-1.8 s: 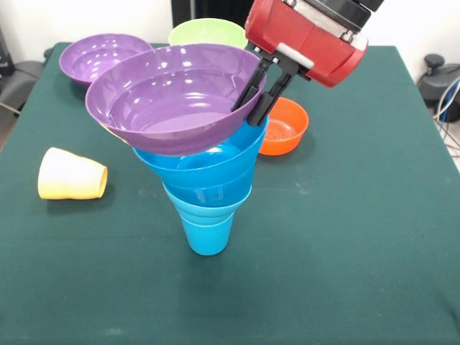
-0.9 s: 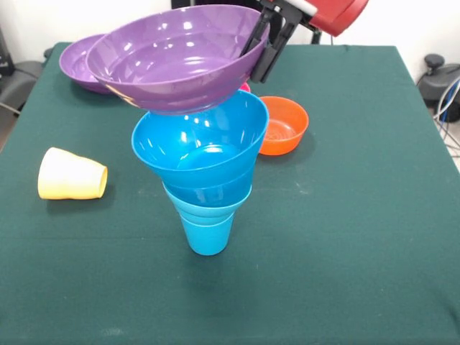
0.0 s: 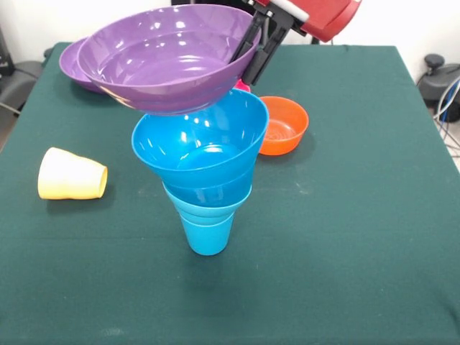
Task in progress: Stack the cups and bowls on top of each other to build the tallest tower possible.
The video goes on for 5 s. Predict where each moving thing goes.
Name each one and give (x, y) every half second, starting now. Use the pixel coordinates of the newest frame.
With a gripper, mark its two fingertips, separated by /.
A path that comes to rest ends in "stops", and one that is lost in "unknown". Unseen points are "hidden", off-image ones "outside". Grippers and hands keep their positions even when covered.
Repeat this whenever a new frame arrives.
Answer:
large purple bowl: (170, 58) (183, 64) (187, 73) (190, 81) (190, 86) (190, 87) (195, 94) (198, 100) stops
gripper: (246, 80)/(246, 80) (259, 86)/(259, 86) (265, 93)/(265, 93) (267, 101)/(267, 101) (266, 103)/(266, 103) (265, 105)/(265, 105) (268, 108)/(268, 108) (276, 115)/(276, 115) stops

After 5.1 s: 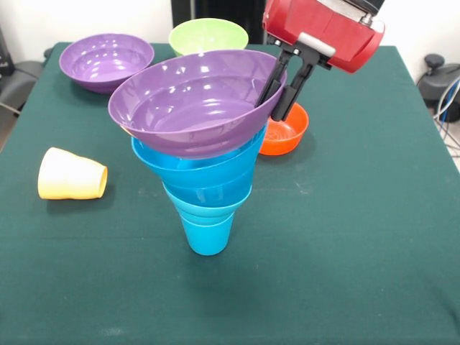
large purple bowl: (197, 103) (191, 107) (185, 113) (181, 115) (183, 116) (187, 112) (196, 111) (203, 109) (212, 105) (220, 100) (226, 96)
large blue bowl: (201, 139) (201, 139) (201, 139) (201, 139) (201, 139) (200, 136) (203, 137) (208, 134) (214, 130) (218, 125) (220, 122)
translucent blue bowl: (207, 175) (207, 175) (207, 175) (207, 175) (208, 175) (207, 173) (209, 174) (213, 173) (216, 170) (216, 163) (216, 158)
small light blue bowl: (207, 190) (207, 190) (207, 190) (207, 190) (208, 190) (207, 188) (209, 189) (212, 187) (214, 185) (213, 179) (212, 174)
light blue cup: (207, 224) (207, 224) (207, 224) (207, 224) (207, 224) (207, 223) (209, 223) (210, 222) (210, 220) (208, 215) (206, 212)
gripper: (275, 117)/(275, 117) (273, 121)/(273, 121) (264, 128)/(264, 128) (257, 130)/(257, 130) (259, 131)/(259, 131) (259, 128)/(259, 128) (265, 126)/(265, 126) (271, 126)/(271, 126) (287, 131)/(255, 116) (280, 128)/(249, 113) (275, 125)/(244, 109)

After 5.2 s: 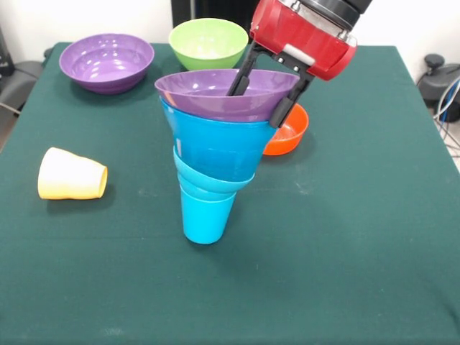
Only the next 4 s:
large purple bowl: (227, 96) (225, 98) (211, 98) (173, 97) (111, 139) (82, 237) hidden hidden hidden
large blue bowl: (221, 122) (219, 125) (209, 125) (181, 124) (130, 154) (81, 219) (28, 242) (26, 238) (26, 253)
translucent blue bowl: (216, 158) (215, 161) (207, 161) (187, 158) (156, 174) (129, 195) (109, 194) (105, 186) (105, 186)
small light blue bowl: (213, 174) (212, 176) (205, 177) (189, 176) (168, 184) (144, 197) (126, 194) (123, 188) (123, 187)
light blue cup: (206, 211) (206, 213) (202, 213) (196, 213) (191, 204) (179, 193) (166, 181) (164, 177) (164, 176)
pale yellow cup: (71, 175) (71, 175) (71, 175) (71, 175) (71, 175) (71, 175) (73, 166) (78, 153) (82, 145)
gripper: (273, 125)/(242, 109) (274, 128)/(242, 112) (257, 128)/(224, 111) (208, 126)/(174, 108) (193, 126)/(159, 108) (210, 129)/(176, 112) (228, 135)/(194, 118) (233, 142)/(198, 125) (234, 143)/(199, 126)

